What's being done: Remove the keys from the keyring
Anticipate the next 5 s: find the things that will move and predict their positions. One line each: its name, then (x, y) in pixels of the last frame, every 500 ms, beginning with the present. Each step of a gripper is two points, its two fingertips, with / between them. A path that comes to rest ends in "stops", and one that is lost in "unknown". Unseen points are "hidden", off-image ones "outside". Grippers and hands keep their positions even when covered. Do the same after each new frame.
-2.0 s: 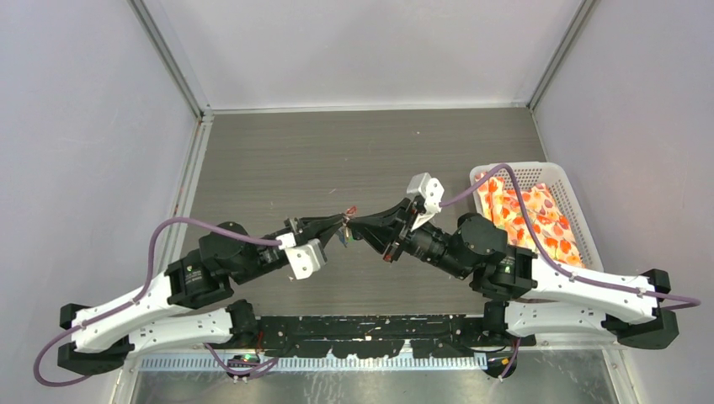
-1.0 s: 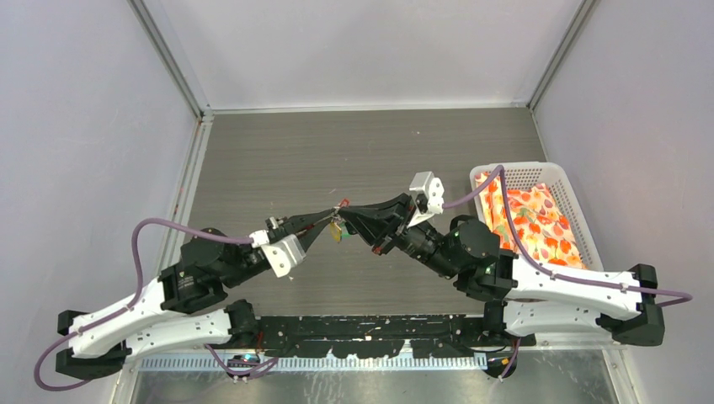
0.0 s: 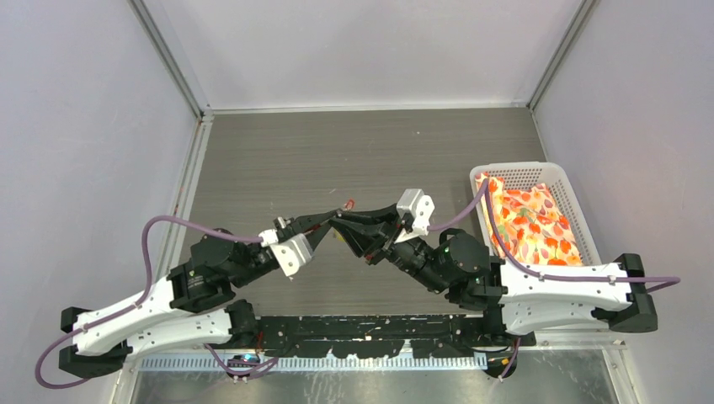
large metal keyring with red grip: (328, 218) (314, 212) (319, 213) (330, 216) (333, 217) (336, 218) stops
key with yellow tag: (338, 230) (326, 224) (339, 222) (351, 231) (354, 233) (359, 231) stops
robot's left gripper: (342, 210)/(343, 212) (332, 206)/(333, 208) (339, 206)/(340, 208) (352, 211)/(353, 213) (357, 212)/(357, 214) (359, 212)/(359, 215) (361, 214)/(361, 216) stops
robot's right gripper: (331, 219)/(335, 213) (341, 240)/(351, 225) (337, 255)/(347, 232) (342, 262)/(351, 232) (364, 259)/(373, 233) (359, 282)/(362, 257) (358, 271)/(364, 242) (353, 261)/(362, 232) (350, 253)/(359, 225) (350, 243)/(354, 231) (353, 240)/(354, 238)

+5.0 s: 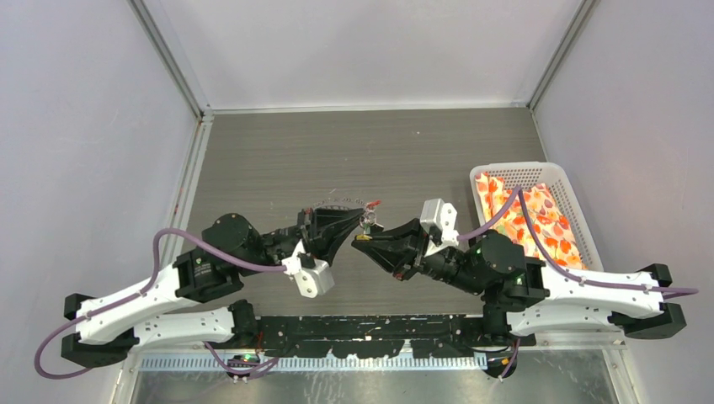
large metal keyring with red grip: (340, 219) (334, 220) (332, 223) (330, 227) (331, 231) (333, 231) (337, 229) (341, 227) (345, 231) (347, 238) (351, 252)
robot's left gripper: (365, 213)/(366, 215) (359, 214)/(359, 216) (359, 222)/(359, 224) (358, 232)/(358, 234) (358, 238)/(358, 239) (353, 237)/(354, 239) (352, 226)/(353, 228) (351, 216)/(352, 218) (351, 218)/(352, 220) (352, 220)/(356, 226) (358, 233)/(364, 244)
robot's right gripper: (353, 240)/(354, 238) (364, 233)/(364, 231) (365, 241)/(366, 239) (366, 242)/(367, 240) (371, 241)/(371, 240) (368, 237)/(369, 236) (370, 237)/(371, 235) (358, 246)/(359, 244) (363, 229)/(364, 227) (362, 224)/(363, 222) (360, 239)/(361, 237)

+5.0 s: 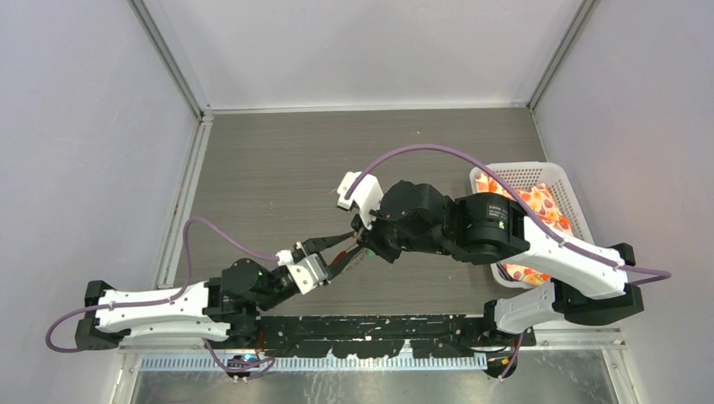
large metal keyring with red grip: (351, 252) (346, 257) (357, 254) (364, 256) (371, 258) (379, 258) (380, 256) (377, 259) (377, 259) (379, 255) (378, 262)
key with yellow tag: (358, 235) (363, 244) (371, 244) hidden hidden hidden hidden hidden hidden hidden hidden
robot's left gripper: (358, 233)/(364, 243) (359, 244)/(361, 250) (367, 244)/(368, 245) (357, 237)/(358, 238) (359, 236)/(364, 245) (360, 236)/(365, 247) (369, 237)/(375, 248) (369, 235)/(374, 244) (369, 237)/(373, 244) (370, 237)/(371, 238) (365, 248)/(366, 249)
robot's right gripper: (360, 239)/(361, 237) (362, 243)/(363, 242) (373, 247)/(374, 245) (376, 244)/(377, 242) (374, 237)/(375, 236) (376, 237)/(377, 235) (374, 236)/(375, 235) (373, 236)/(374, 234) (374, 238)/(375, 236) (376, 237)/(377, 235) (379, 242)/(380, 240)

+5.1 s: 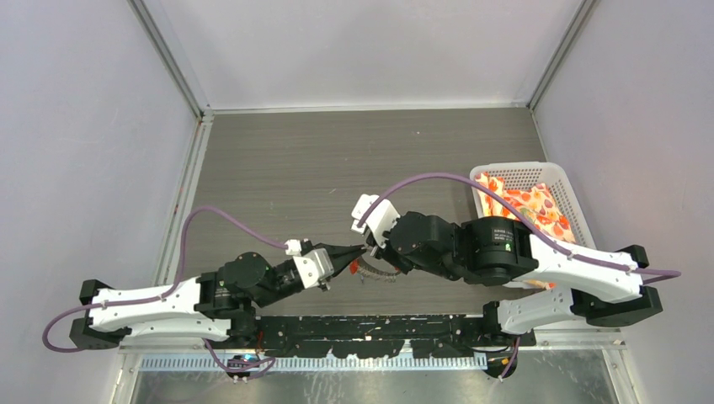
large metal keyring with red grip: (378, 263) (380, 250) (384, 249) (386, 256) (387, 250) (382, 251) (378, 252) (373, 246) (366, 226) (359, 234) (359, 238)
robot's left gripper: (366, 248)/(366, 249) (370, 247)/(373, 255) (373, 242)/(377, 251) (373, 236)/(378, 245) (379, 238)/(379, 239) (371, 235)/(372, 236) (367, 241)/(367, 242) (357, 225)/(358, 226) (355, 214)/(355, 214) (345, 214)/(345, 215) (342, 213)/(344, 214)
robot's right gripper: (379, 242)/(380, 241) (383, 237)/(384, 235) (380, 238)/(381, 237) (381, 238)/(382, 236) (383, 237)/(384, 235) (388, 232)/(389, 230) (400, 231)/(401, 229) (412, 224)/(413, 224) (409, 227)/(411, 227) (407, 232)/(408, 232) (403, 231)/(414, 231)

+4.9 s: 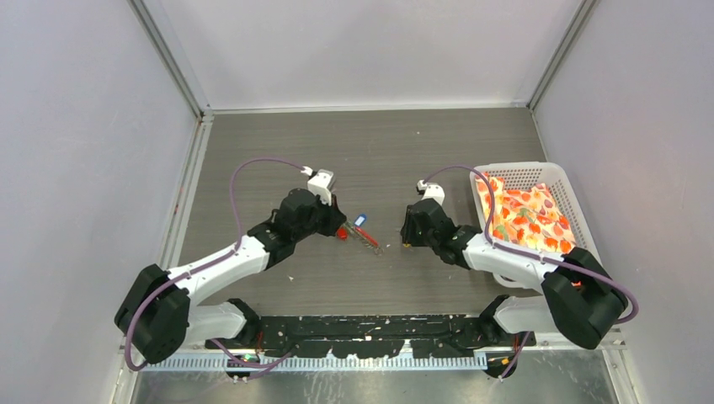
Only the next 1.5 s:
large metal keyring with red grip: (361, 235) (347, 247) stops
robot's left gripper: (343, 216)/(344, 216) (322, 196)/(352, 203) (308, 185)/(340, 192) (298, 186)/(332, 192)
robot's right gripper: (404, 231)/(413, 232) (399, 222)/(429, 224) (413, 192)/(444, 197) (422, 198)/(453, 204)

